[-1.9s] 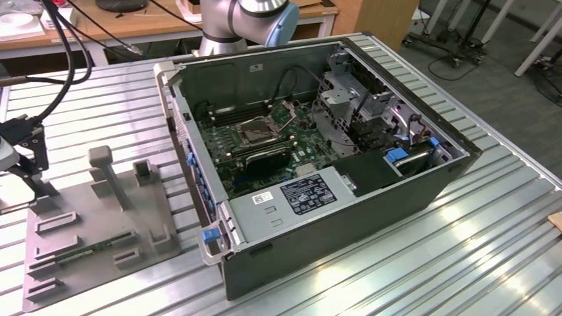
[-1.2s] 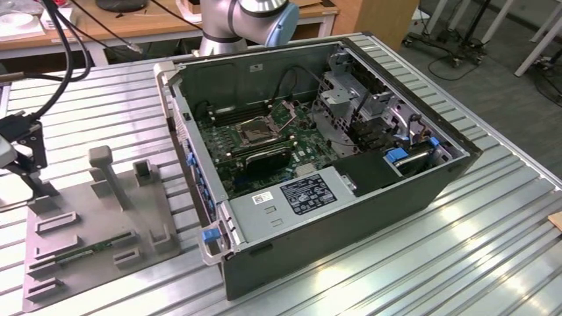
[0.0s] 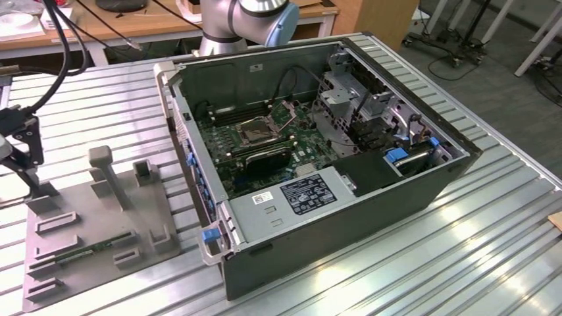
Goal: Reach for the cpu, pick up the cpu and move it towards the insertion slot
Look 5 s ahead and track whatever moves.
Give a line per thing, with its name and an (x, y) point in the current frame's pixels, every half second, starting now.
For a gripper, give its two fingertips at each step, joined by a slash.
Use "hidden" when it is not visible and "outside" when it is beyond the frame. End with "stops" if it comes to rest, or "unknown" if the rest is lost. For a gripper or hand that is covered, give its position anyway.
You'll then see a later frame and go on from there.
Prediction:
silver square CPU: (7, 188) (5, 186) (4, 185) (4, 183) (3, 182) (3, 181) (2, 179) (1, 178) stops
black two-finger gripper: (0, 200)/(34, 187) (0, 198)/(33, 185) (0, 197)/(31, 184) (0, 195)/(30, 182) (0, 194)/(30, 181) (0, 193)/(29, 180) (0, 192)/(27, 178) (0, 190)/(26, 177) (0, 189)/(25, 176) stops

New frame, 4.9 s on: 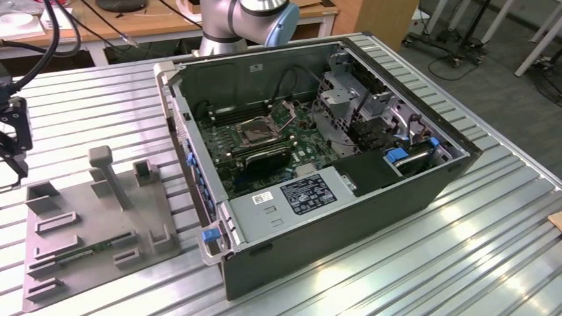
silver square CPU: (0, 175) (0, 172) (0, 169) (0, 166) (0, 165) (0, 164) (0, 164) (0, 163) (1, 162) stops
black two-finger gripper: (0, 187)/(23, 174) (0, 184)/(21, 171) (0, 181)/(19, 169) (0, 178)/(16, 166) (0, 177)/(15, 165) (0, 176)/(15, 164) (0, 176)/(18, 164) (0, 175)/(23, 162) (0, 174)/(26, 161) stops

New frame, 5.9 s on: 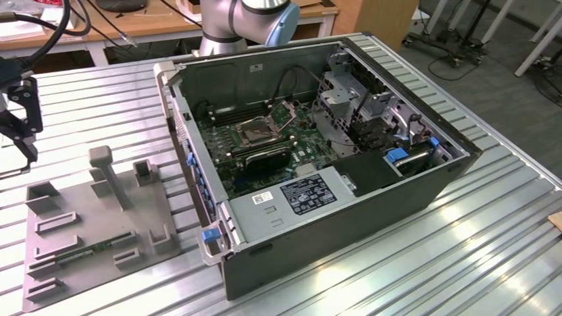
black two-finger gripper: (0, 171)/(32, 158) (0, 171)/(34, 158) (0, 170)/(34, 158) (0, 170)/(34, 157) (0, 169)/(33, 156) (0, 168)/(32, 155) (0, 166)/(30, 153) (0, 164)/(29, 151) (0, 163)/(27, 150) (0, 161)/(32, 148) (0, 160)/(37, 147)

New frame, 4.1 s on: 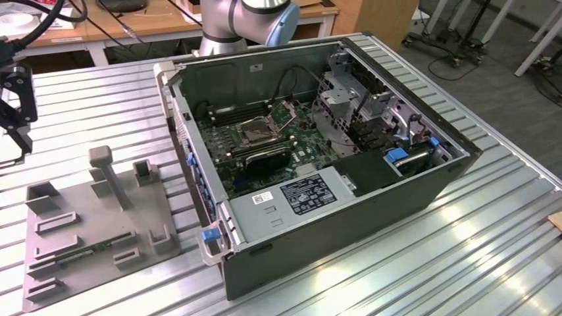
silver square CPU: (2, 151) (7, 150) (12, 149) (17, 148) (26, 147) (35, 145) (44, 143) (51, 142) (58, 140) stops
black two-finger gripper: (0, 162)/(27, 149) (0, 161)/(33, 148) (0, 159)/(38, 147) (0, 158)/(44, 146) (7, 156)/(53, 144) (15, 154)/(61, 142) (22, 152)/(70, 140) (29, 151)/(77, 138) (36, 149)/(83, 137) stops

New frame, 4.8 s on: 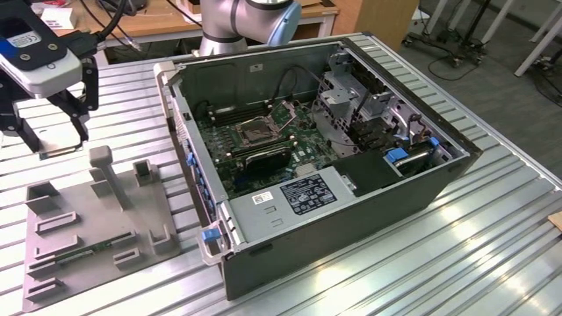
silver square CPU: (59, 140) (61, 140) (63, 139) (65, 139) (67, 138) (67, 137) (67, 136) (68, 135) (68, 135) (69, 135) (73, 134)
black two-finger gripper: (37, 149)/(84, 137) (39, 149)/(87, 136) (41, 148)/(89, 136) (43, 148)/(91, 135) (45, 147)/(92, 135) (45, 146)/(93, 134) (45, 145)/(93, 133) (45, 144)/(93, 132) (45, 144)/(93, 132) (46, 144)/(94, 131) (50, 143)/(97, 131)

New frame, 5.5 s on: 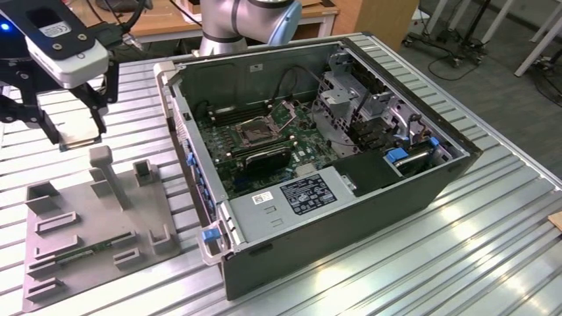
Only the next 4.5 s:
silver square CPU: (78, 133) (87, 131) (96, 129) (105, 128) (112, 126) (119, 125) (127, 123) (135, 122) (143, 120) (148, 118)
black two-finger gripper: (56, 141)/(103, 130) (65, 139)/(110, 128) (74, 137)/(118, 127) (83, 136)/(127, 125) (92, 133)/(134, 123) (99, 132)/(140, 121) (108, 130)/(149, 120) (116, 129)/(156, 118) (124, 127)/(163, 117) (130, 126)/(169, 115)

